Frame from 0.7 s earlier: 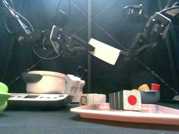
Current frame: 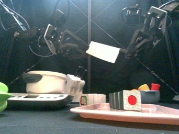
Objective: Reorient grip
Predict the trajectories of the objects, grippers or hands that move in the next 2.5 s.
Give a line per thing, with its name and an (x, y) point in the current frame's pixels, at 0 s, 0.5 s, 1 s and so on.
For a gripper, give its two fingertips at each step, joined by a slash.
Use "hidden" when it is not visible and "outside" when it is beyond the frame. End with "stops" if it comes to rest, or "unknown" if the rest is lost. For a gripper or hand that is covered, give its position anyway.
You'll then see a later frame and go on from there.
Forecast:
white cleaver with black handle: (108, 52) (112, 51) (112, 52) (109, 59) (107, 60) (108, 61)
robot's left gripper: (88, 51)/(87, 44) (85, 52)/(85, 45) (87, 51)/(86, 44) (92, 52)/(92, 43) (92, 59)/(93, 50) (92, 57)/(92, 53)
robot's right gripper: (128, 50)/(128, 53) (134, 46)/(133, 49) (135, 49)/(133, 51) (131, 56)/(129, 58) (130, 56)/(128, 57) (130, 58)/(128, 60)

